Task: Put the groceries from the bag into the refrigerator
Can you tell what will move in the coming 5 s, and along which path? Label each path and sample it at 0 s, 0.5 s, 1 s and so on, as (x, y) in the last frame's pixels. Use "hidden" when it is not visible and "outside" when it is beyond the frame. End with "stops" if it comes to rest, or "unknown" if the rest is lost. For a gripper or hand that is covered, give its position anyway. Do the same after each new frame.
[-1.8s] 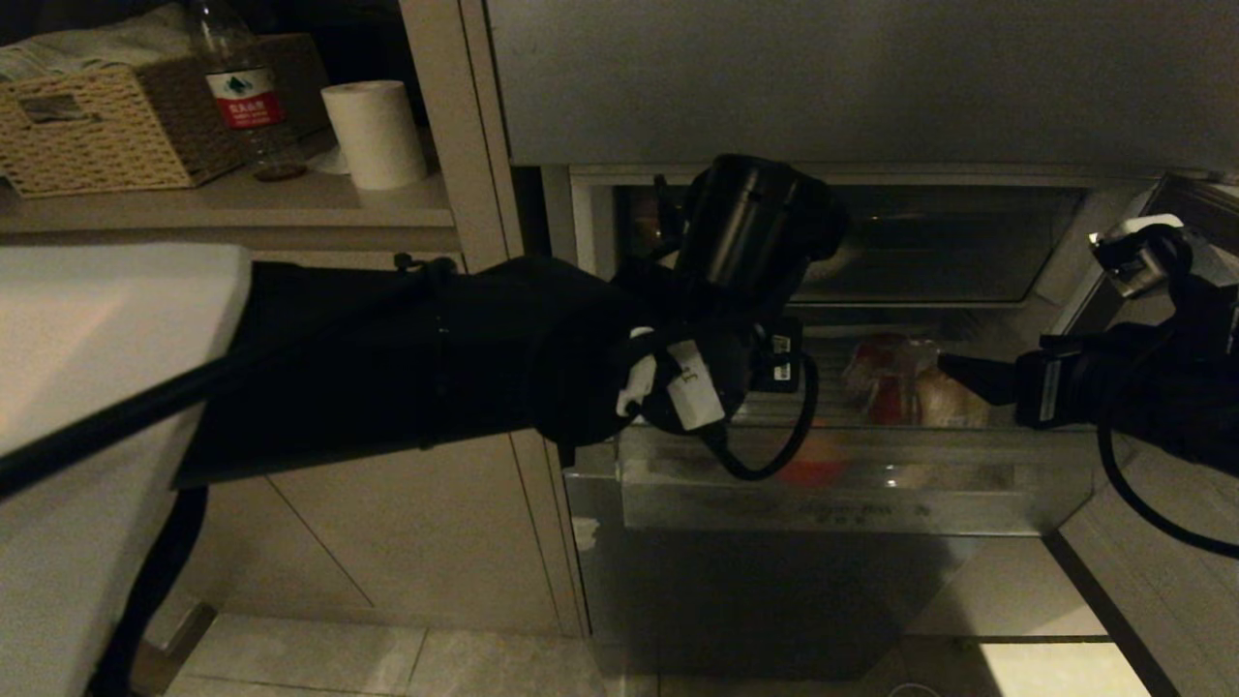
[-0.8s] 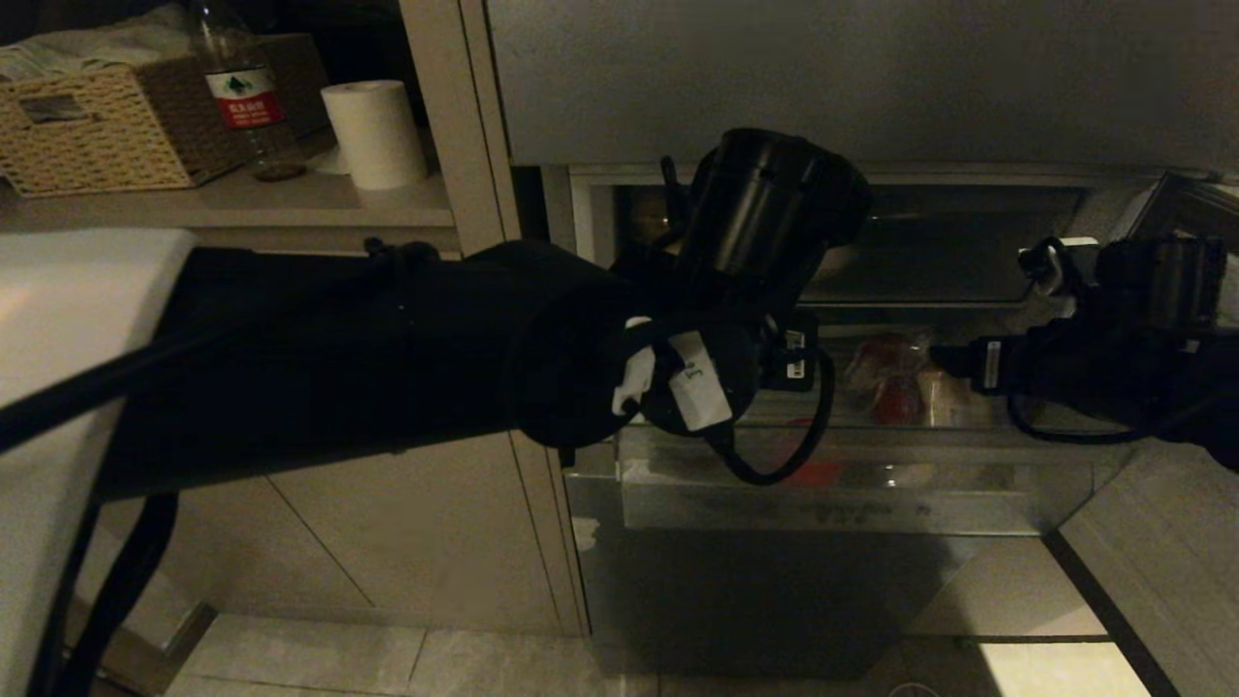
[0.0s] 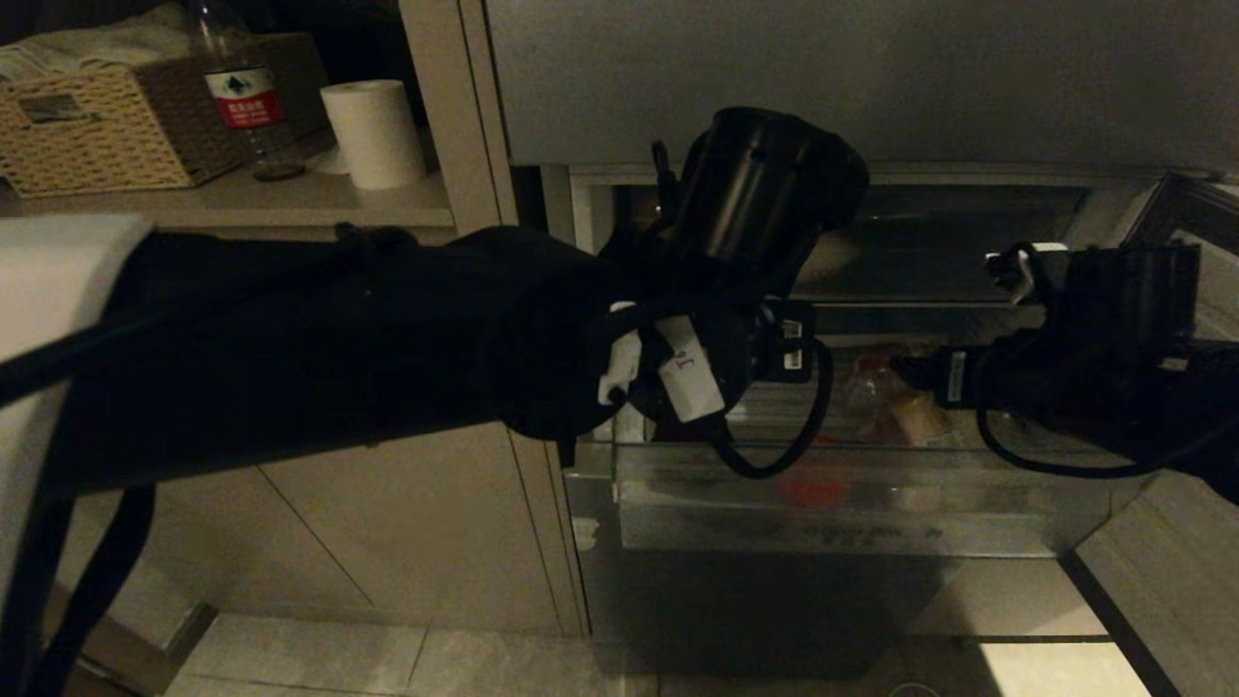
robot's left gripper: (746, 327) (731, 314) (659, 318) (454, 215) (60, 121) outside (100, 468) (28, 631) outside outside outside
robot's right gripper: (969, 358) (1028, 333) (1038, 350) (1011, 362) (1030, 377) (1054, 419) (1086, 550) (1132, 570) (1168, 620) (899, 508) outside

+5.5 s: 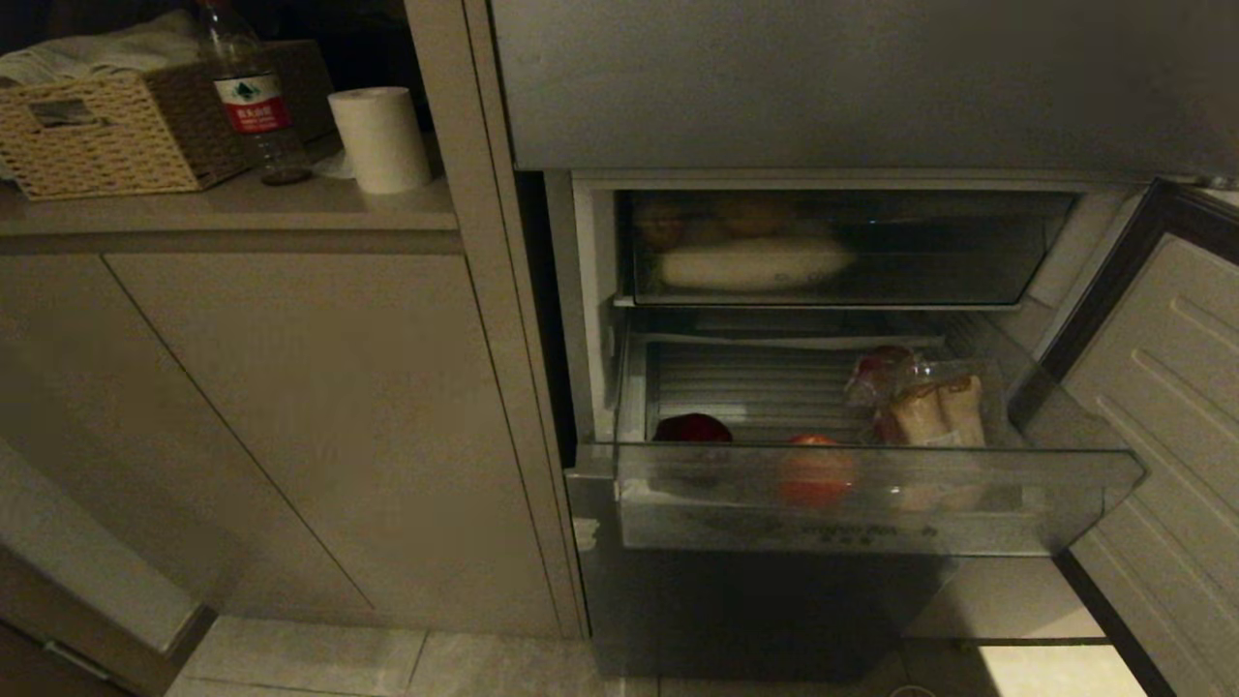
clear refrigerator drawer: (852, 430) (852, 430) (832, 391) (807, 347) (798, 325) (826, 324) (854, 322) (842, 318) (679, 310) (514, 319) (459, 329)
white and green plastic bag: hidden hidden hidden hidden hidden hidden hidden hidden hidden (1143, 537) (1107, 523)
red apple: (815, 472) (815, 472) (800, 428) (782, 372) (776, 348) (804, 348) (831, 347) (823, 343) (671, 333) (520, 340) (470, 348)
purple onion: (691, 447) (691, 447) (689, 409) (685, 360) (683, 337) (711, 337) (739, 337) (731, 335) (582, 335) (429, 355) (378, 366)
packaged mushrooms: (937, 436) (937, 436) (912, 393) (880, 347) (865, 325) (894, 325) (922, 324) (911, 319) (745, 300) (590, 295) (540, 300)

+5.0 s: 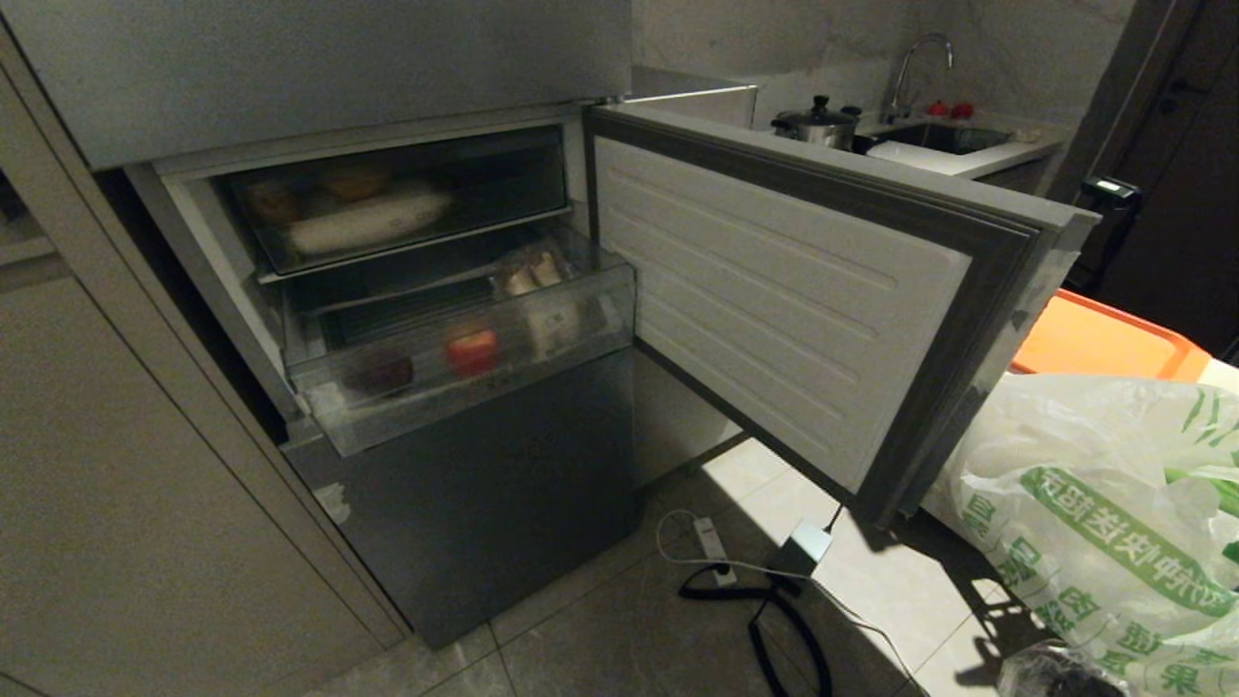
white and green plastic bag: (1107, 523) (1107, 523) (1107, 523) (1107, 523) (1109, 522) (1115, 520) (1116, 514) (1118, 506) stops

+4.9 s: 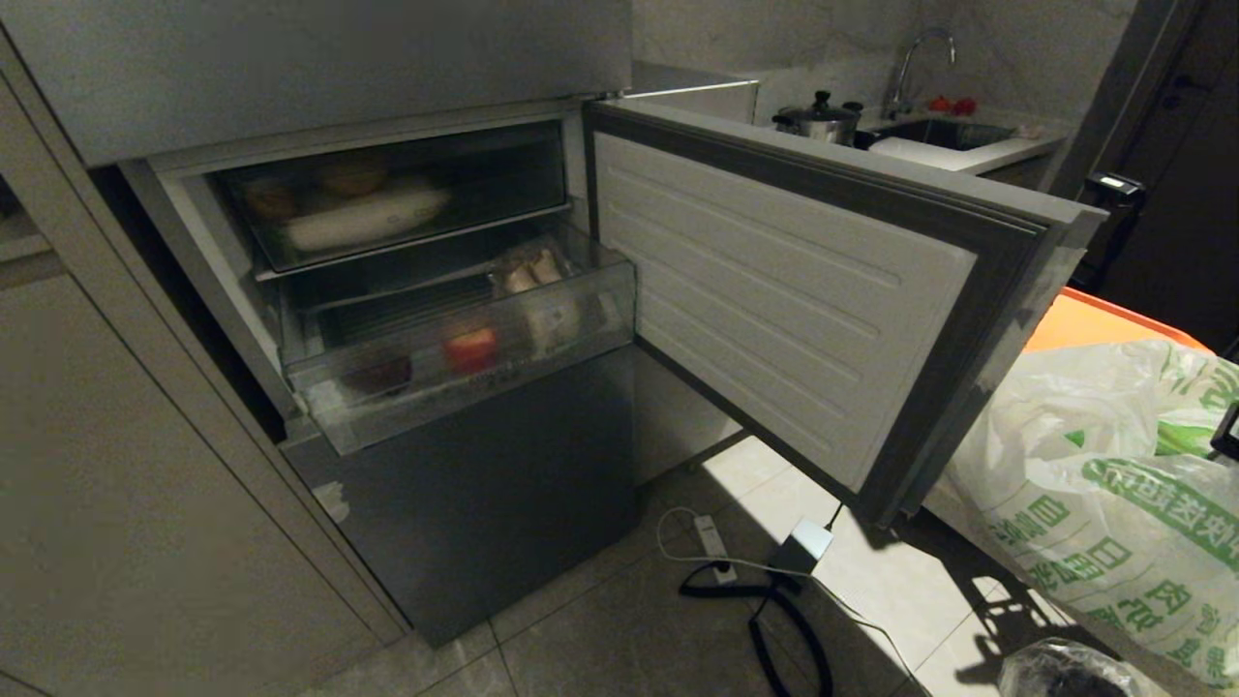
green vegetable in blue net: (1173, 461) hidden hidden hidden hidden hidden hidden hidden hidden (1204, 68) (1007, 46)
robot's right gripper: outside (1222, 480) (1211, 489) (1213, 504) (1214, 505) (1209, 511) outside outside outside outside outside

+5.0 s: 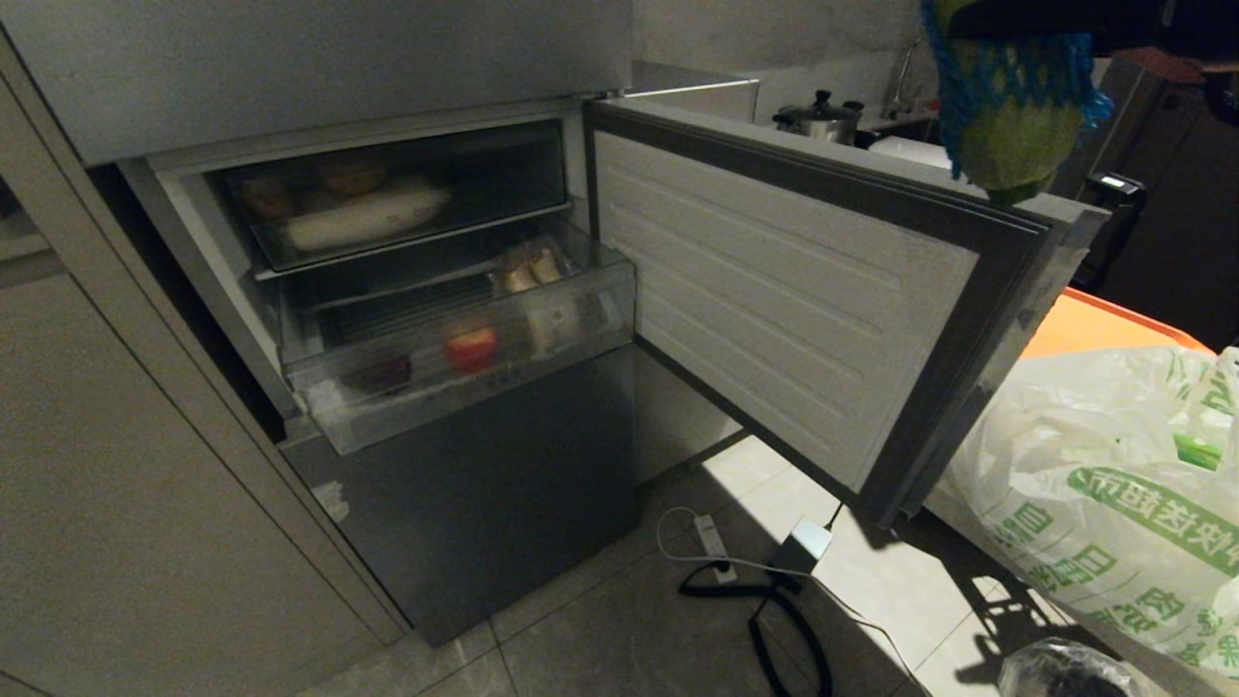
clear refrigerator drawer: (459, 329) (459, 329) (459, 329) (538, 323) (616, 317) (680, 313) (681, 336) (681, 350) stops
green vegetable in blue net: (1007, 46) (819, 115) (765, 149) (754, 150) (743, 150) (737, 157) (737, 200) (737, 248) (698, 248) (664, 254) (658, 305)
red apple: (470, 348) (470, 348) (470, 348) (542, 343) (614, 337) (672, 335) (674, 359) (676, 374) stops
purple onion: (378, 366) (378, 366) (378, 366) (452, 355) (527, 344) (586, 337) (582, 361) (579, 376) stops
packaged mushrooms: (540, 300) (540, 300) (540, 300) (613, 302) (687, 304) (746, 307) (755, 326) (761, 335) stops
robot's right gripper: outside (832, 107) (787, 159) (784, 169) (757, 163) (744, 171) (746, 216) (769, 264) (733, 252) (691, 256) (683, 262)

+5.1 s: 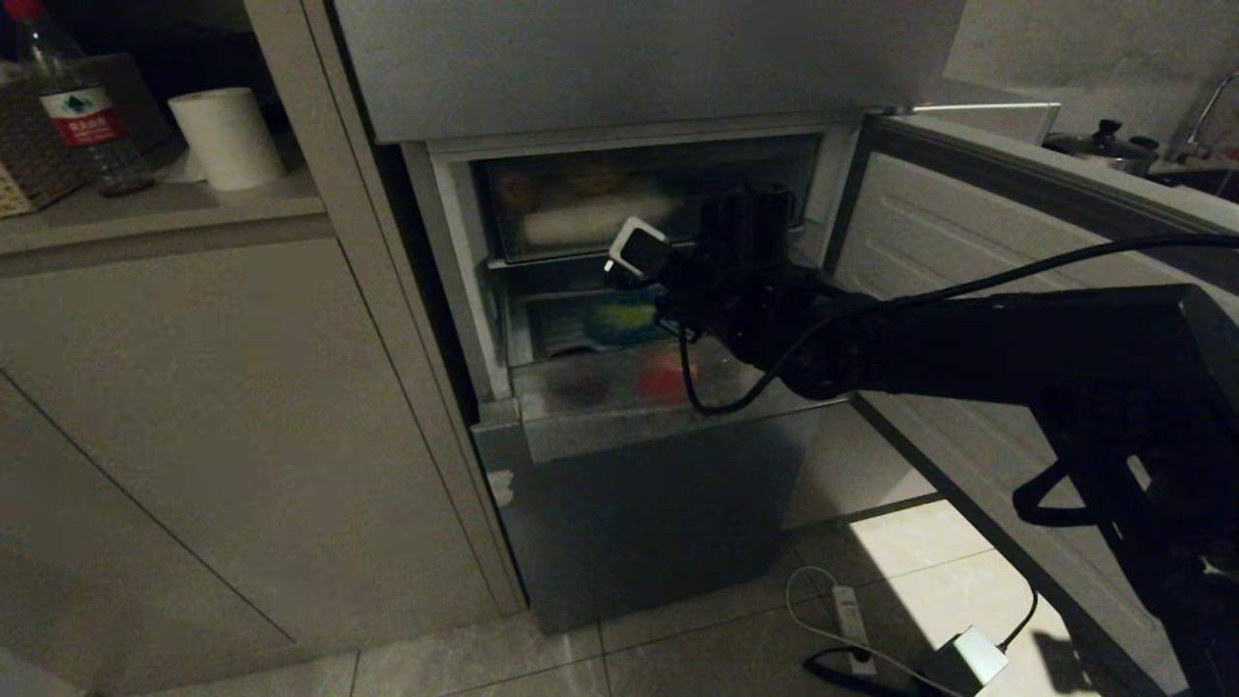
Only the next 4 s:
red apple: (668, 376) (631, 379) (594, 383) (569, 385) stops
purple onion: (579, 378) (572, 366) (566, 354) stops
robot's right gripper: (685, 264) (691, 238) (756, 195) (877, 184) (946, 168) (1048, 145) outside stops

